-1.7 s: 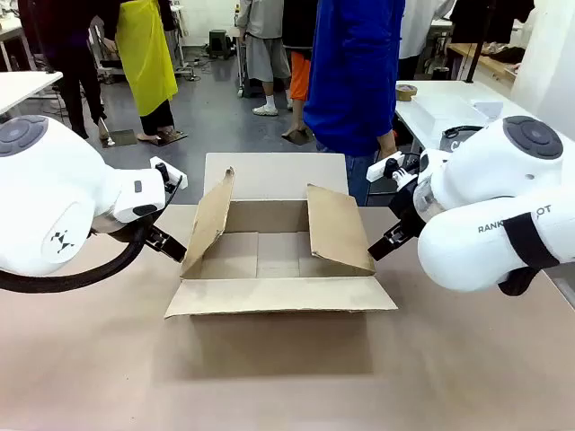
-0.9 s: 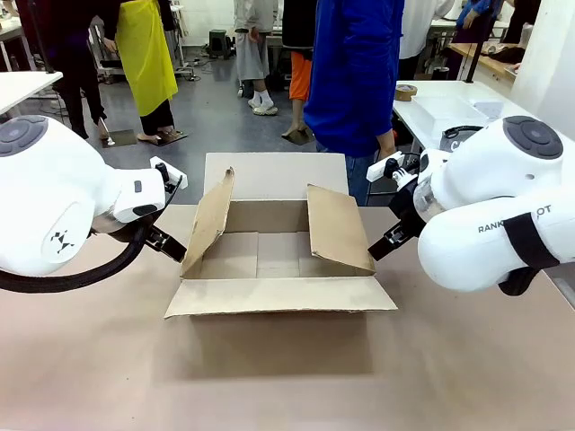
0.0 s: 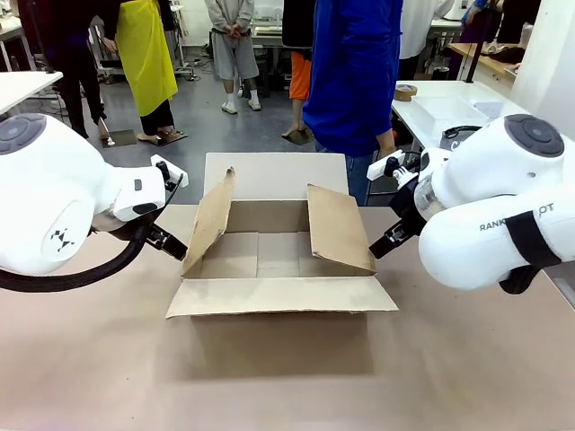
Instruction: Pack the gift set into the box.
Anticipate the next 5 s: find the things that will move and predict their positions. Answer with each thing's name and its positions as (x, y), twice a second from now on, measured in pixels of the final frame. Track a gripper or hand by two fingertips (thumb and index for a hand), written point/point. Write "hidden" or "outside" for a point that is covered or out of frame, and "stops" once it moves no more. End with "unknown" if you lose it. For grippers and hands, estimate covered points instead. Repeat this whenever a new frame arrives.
gray CAMPUS pencil case: (473, 143) (473, 143) (473, 143) (474, 140) (479, 127) (477, 117) (465, 112) (458, 110) stops
hand on the left: (396, 162)/(389, 171) (411, 145)/(402, 155) (426, 128)/(415, 138) (443, 114)/(433, 122) (469, 111)/(472, 110) (485, 110)/(496, 103) outside outside outside (476, 105)/(482, 109) (481, 110)/(488, 114)
robot's left gripper: (180, 258)/(149, 238) (146, 203)/(113, 189) (24, 164)/(17, 189) outside outside (89, 151)/(69, 179) (182, 167)/(143, 178) (204, 198)/(165, 203) (205, 198)/(166, 203) (236, 190)/(193, 191) (250, 202)/(204, 203)
robot's right gripper: (403, 232)/(373, 253) (444, 200)/(412, 213) (561, 187)/(555, 155) outside outside (488, 183)/(472, 169) (385, 205)/(383, 230) (371, 185)/(368, 198) (364, 184)/(352, 194) (367, 182)/(357, 192) (367, 182)/(357, 192)

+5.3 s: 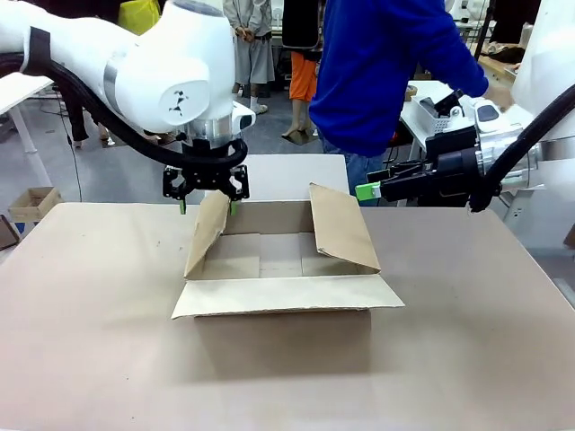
hand on the left: (506, 108)/(516, 110) (509, 123)/(518, 127) (518, 99)/(528, 104) (478, 111)/(486, 115) (471, 112)/(479, 115) (473, 110)/(481, 113) outside (506, 94)/(518, 97) outside outside outside
robot's left gripper: (233, 213)/(187, 211) (227, 220)/(182, 214) (204, 199)/(156, 197) (169, 216)/(125, 226) (167, 225)/(143, 247) (173, 218)/(144, 238) stops
robot's right gripper: (367, 182)/(357, 192) (367, 182)/(357, 192) (367, 182)/(357, 192) (367, 182)/(357, 192) (367, 182)/(357, 192) (353, 185)/(339, 196) (328, 206)/(298, 227) (340, 211)/(310, 236) (345, 224)/(306, 244) (353, 219)/(312, 234) (375, 198)/(334, 215)

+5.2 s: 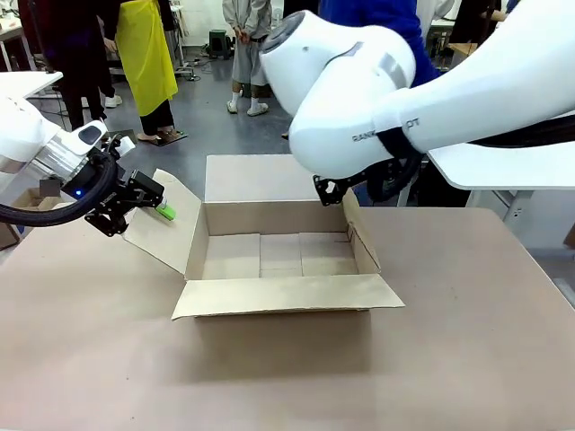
gray CAMPUS pencil case: hidden hidden hidden (398, 114) (388, 125) (380, 124) (347, 106) (310, 162) (279, 227) (277, 241) (277, 241)
white plastic basket: hidden hidden (433, 108) (410, 119) (396, 131) (390, 130) (349, 114) (310, 175) (281, 241) (279, 247) (279, 247)
white marker with black cap: hidden hidden hidden hidden hidden (373, 141) (325, 120) (286, 181) (258, 252) (257, 267) (257, 267)
black and red pen: hidden hidden hidden hidden hidden (369, 143) (320, 123) (278, 187) (248, 260) (245, 271) (245, 271)
white digital clock: hidden hidden hidden hidden (419, 134) (414, 132) (375, 120) (340, 181) (313, 249) (310, 261) (310, 261)
hand on the left: outside outside (417, 88)/(419, 102) (380, 103)/(386, 118) (357, 116)/(361, 131) (346, 113)/(346, 130) (297, 83)/(291, 103) (251, 144)/(239, 162) (222, 209)/(204, 226) (240, 205)/(217, 226) outside
hand on the right: outside outside (426, 72)/(433, 81) (421, 85)/(429, 95) (420, 108)/(429, 116) (425, 111)/(434, 120) (402, 100)/(408, 115) (372, 155)/(380, 170) (344, 208)/(357, 226) (341, 195)/(355, 222) (351, 197)/(356, 210)
robot's left gripper: (171, 218)/(142, 238) (171, 218)/(142, 238) (171, 218)/(142, 238) (171, 218)/(142, 238) (171, 218)/(142, 238) (171, 218)/(142, 238) (171, 218)/(142, 238) (171, 218)/(142, 238) (171, 218)/(142, 238) (171, 218)/(142, 238) (125, 174)/(110, 202)
robot's right gripper: (390, 192)/(347, 209) (422, 209)/(377, 213) (426, 215)/(382, 214) (425, 215)/(382, 214) (441, 224)/(400, 215) (439, 224)/(398, 215) (439, 224)/(398, 215) (439, 224)/(398, 215) (439, 224)/(398, 215) (439, 224)/(398, 215) (431, 165)/(401, 150)

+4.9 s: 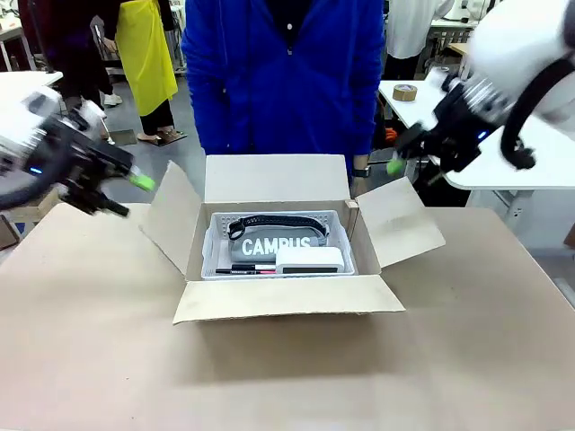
brown cardboard box: (283, 254) (283, 254) (283, 254) (283, 254) (283, 256) (283, 259) (282, 260) (286, 262) stops
hand on the left: outside outside outside (189, 187)/(192, 203) (192, 210)/(212, 232) (168, 243)/(196, 261) (208, 245)/(206, 283) (234, 229)/(211, 252) (256, 203)/(224, 215) (256, 202)/(225, 222) (256, 202)/(225, 226)
hand on the right: (353, 199)/(358, 212) (348, 193)/(353, 207) (367, 193)/(374, 207) (378, 182)/(380, 203) (350, 185)/(350, 210) (342, 207)/(367, 217) (345, 211)/(357, 210) (349, 241)/(365, 248) (338, 255)/(363, 273) (326, 216)/(349, 234) (323, 204)/(345, 223)
robot's left gripper: (150, 189)/(128, 215) (9, 192)/(42, 204) (36, 225)/(55, 224) (21, 218)/(46, 217) (21, 218)/(47, 218) (21, 218)/(47, 218) (21, 218)/(47, 218) (21, 218)/(47, 218) (21, 218)/(47, 218) (21, 218)/(47, 218) (83, 219)/(102, 210)
robot's right gripper: (426, 182)/(391, 170) (494, 172)/(504, 163) (518, 233)/(534, 248) (518, 223)/(538, 237) (519, 224)/(539, 238) (519, 224)/(539, 238) (519, 224)/(539, 238) (519, 224)/(539, 238) (519, 224)/(539, 238) (519, 224)/(539, 238) (443, 206)/(461, 231)

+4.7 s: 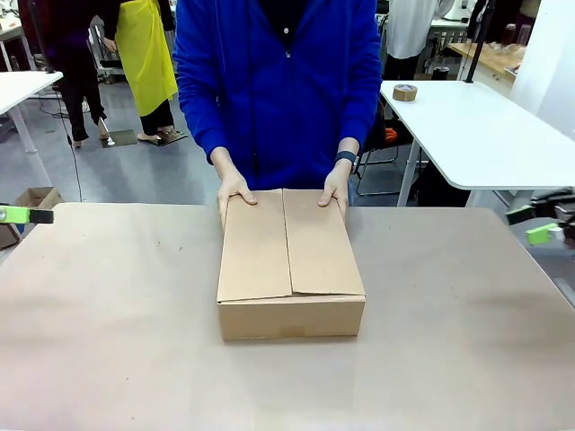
brown tape roll: (405, 92) (405, 92) (405, 92) (405, 92) (405, 92) (405, 92) (405, 92) (405, 92) (405, 92) (399, 94) (393, 95)
hand on the left: (256, 202)/(225, 226) (256, 202)/(225, 226) (256, 202)/(225, 226) (256, 203)/(225, 226) (257, 203)/(225, 226) (257, 203)/(225, 226) (256, 197)/(225, 215) (264, 192)/(239, 205) (312, 194)/(304, 205) (355, 139)/(351, 152) (398, 84)/(398, 99)
hand on the right: (323, 204)/(345, 223) (323, 204)/(345, 223) (323, 204)/(345, 223) (323, 205)/(345, 223) (323, 205)/(345, 223) (323, 206)/(345, 223) (323, 198)/(343, 212) (332, 186)/(347, 197) (374, 166)/(382, 171) (386, 127)/(391, 137) (399, 87)/(401, 104)
robot's left gripper: (24, 218)/(49, 218) (158, 222)/(170, 198) (220, 230)/(224, 195) (238, 244)/(246, 206) (255, 261)/(262, 228) stops
robot's right gripper: (510, 222)/(530, 237) (365, 199)/(382, 234) (307, 201)/(322, 242) (299, 226)/(309, 261) (315, 229)/(322, 259) stops

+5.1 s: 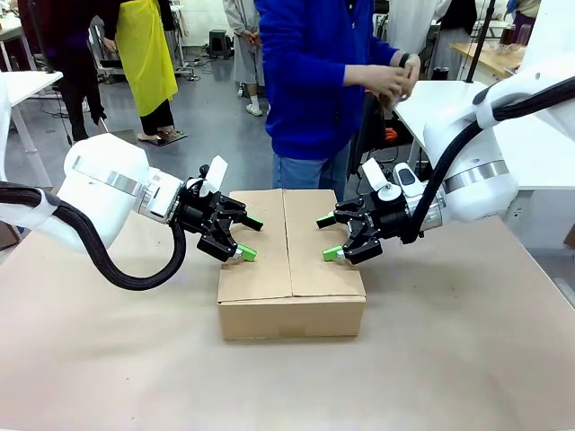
brown tape roll: (392, 95) (358, 110) (324, 126) (290, 141) (291, 150) (292, 158) (289, 157) (288, 163) (293, 171) (306, 180) (323, 192)
hand on the left: (406, 73)/(408, 88) (369, 123)/(364, 137) (332, 173)/(320, 186) (296, 224)/(277, 234) (297, 279)/(281, 294) (307, 316)/(290, 339) (343, 280)/(311, 321) (332, 242)/(311, 291) (314, 193)/(302, 228) (296, 187)/(287, 198) (287, 157)/(291, 188)
hand on the right: (402, 79)/(402, 97) (364, 95)/(368, 113) (327, 111)/(334, 129) (289, 127)/(300, 145) (290, 141)/(302, 159) (291, 153)/(302, 170) (289, 156)/(300, 171) (287, 164)/(298, 176) (291, 166)/(299, 181) (303, 173)/(314, 184) (323, 189)/(335, 196)

